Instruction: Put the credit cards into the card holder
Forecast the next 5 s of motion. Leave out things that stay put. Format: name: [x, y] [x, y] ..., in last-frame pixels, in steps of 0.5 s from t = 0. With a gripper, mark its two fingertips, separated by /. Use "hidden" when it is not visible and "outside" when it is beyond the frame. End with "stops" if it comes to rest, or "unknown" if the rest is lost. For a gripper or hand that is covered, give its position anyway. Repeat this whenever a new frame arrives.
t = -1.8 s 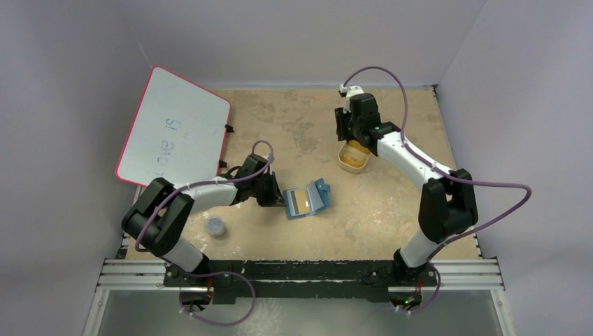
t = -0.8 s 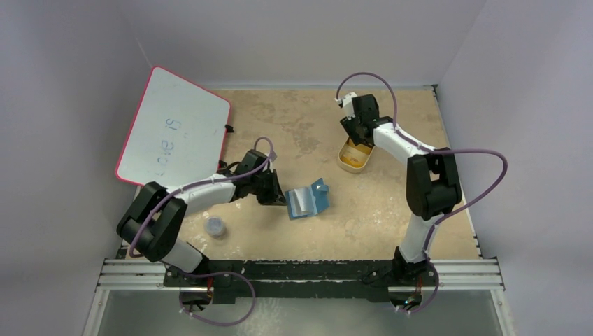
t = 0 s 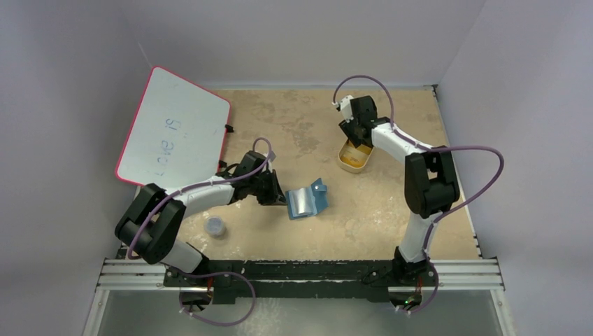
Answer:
gold credit card with black stripe: hidden hidden hidden hidden hidden [313, 132] [294, 152] [291, 160] [290, 163] [274, 168] [259, 176]
robot's left gripper: [287, 203]/[288, 202] [287, 203]/[289, 202] [287, 203]/[289, 202] [286, 206]/[288, 205] [286, 205]/[288, 204] [284, 188]/[290, 185] [283, 166]/[289, 164] [280, 162]/[286, 161] [286, 159]/[287, 158] [270, 164]/[271, 164] [254, 177]/[255, 176]
robot's right gripper: [358, 139]/[369, 130] [358, 142]/[369, 133] [363, 141]/[370, 135] [366, 139]/[370, 136] [370, 134]/[371, 133] [328, 130]/[328, 130] [297, 153]/[297, 153] [298, 162]/[298, 162] [299, 163]/[299, 163] [303, 156]/[310, 154] [288, 191]/[303, 188]

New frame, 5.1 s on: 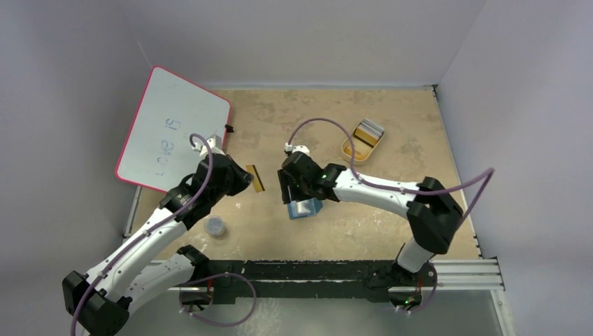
blue card holder: [305, 201] [305, 201] [308, 201] [309, 200] [309, 200] [311, 199] [316, 198] [320, 197] stops
robot's right gripper: [284, 198]/[300, 193] [295, 207]/[311, 201] [300, 204]/[311, 200] [298, 204]/[312, 199] [302, 202]/[313, 198] [304, 201]/[314, 198] [313, 199]/[316, 199] [317, 195]/[325, 193] [314, 192]/[330, 188] stops

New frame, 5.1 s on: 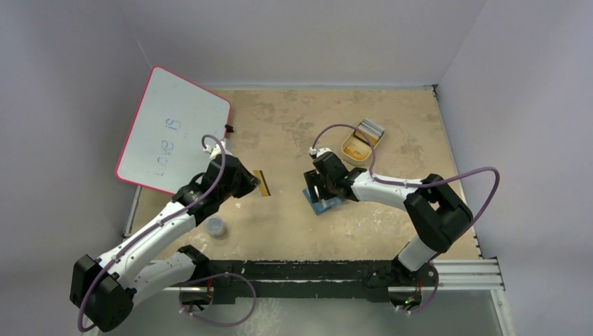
gold credit card with black stripe: [261, 184] [270, 184] [281, 185] [289, 188] [290, 188] [291, 189] [291, 189] [292, 188] [293, 187] [297, 186] [304, 189]
blue card holder: [323, 198] [319, 201] [312, 204] stops
robot's left gripper: [258, 181]/[259, 180] [259, 183]/[260, 183] [279, 181]/[279, 181] [287, 184]/[287, 183] [286, 184]/[287, 184] [287, 185]/[288, 184] [287, 182]/[288, 181] [286, 181]/[287, 181] [291, 181]/[292, 181] [295, 182]/[295, 181] [301, 183]/[302, 182]
robot's right gripper: [312, 196]/[329, 190] [306, 196]/[319, 194] [299, 201]/[310, 202] [298, 201]/[309, 203] [298, 201]/[309, 203] [299, 202]/[310, 204] [299, 202]/[310, 203] [299, 201]/[310, 203] [298, 201]/[310, 203] [300, 188]/[316, 189] [315, 187]/[332, 186]

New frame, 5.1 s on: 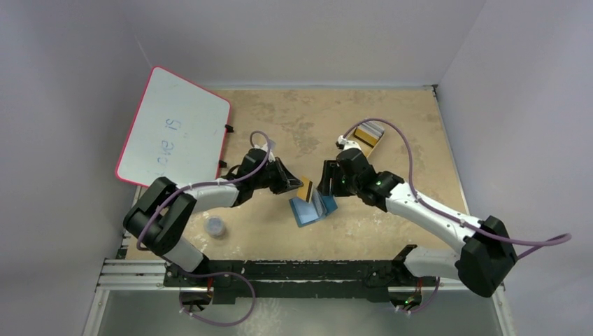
gold credit card with black stripe: [305, 189] [309, 191] [308, 192] [308, 193] [307, 197] [308, 200] stops
robot's left gripper: [302, 184]/[303, 184] [307, 186]/[308, 185] [306, 187]/[306, 186] [308, 191]/[308, 191] [307, 197]/[308, 197] [305, 195]/[305, 195] [306, 199]/[307, 199] [308, 198]/[309, 198] [311, 199]/[311, 198] [309, 195]/[309, 194] [307, 192]/[308, 192]
robot's right gripper: [319, 187]/[334, 187] [317, 194]/[323, 193] [321, 199]/[326, 199] [328, 203]/[331, 203] [325, 203]/[329, 203] [326, 204]/[330, 204] [327, 204]/[331, 205] [332, 198]/[341, 199] [336, 199]/[347, 201] [334, 201]/[340, 203] [331, 204]/[336, 205]

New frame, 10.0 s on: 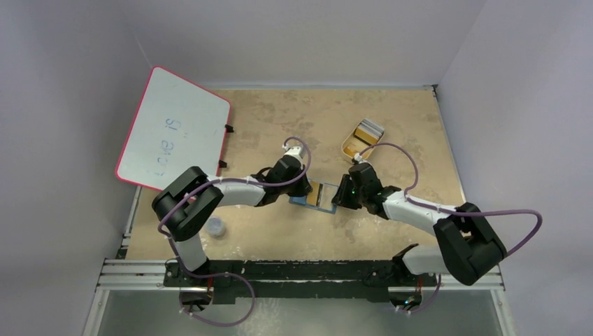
gold credit card with black stripe: [314, 194] [315, 196] [314, 196] [316, 195] [318, 195] [319, 196] [321, 196] [322, 196] stops
robot's left gripper: [310, 190]/[311, 190] [311, 193]/[312, 193] [307, 190]/[307, 190] [311, 191]/[311, 191] [314, 192]/[316, 192] [312, 193]/[317, 192] [316, 192]/[321, 191] [312, 193]/[319, 191] [315, 194]/[320, 193] [319, 194]/[322, 193] [321, 194]/[325, 192]

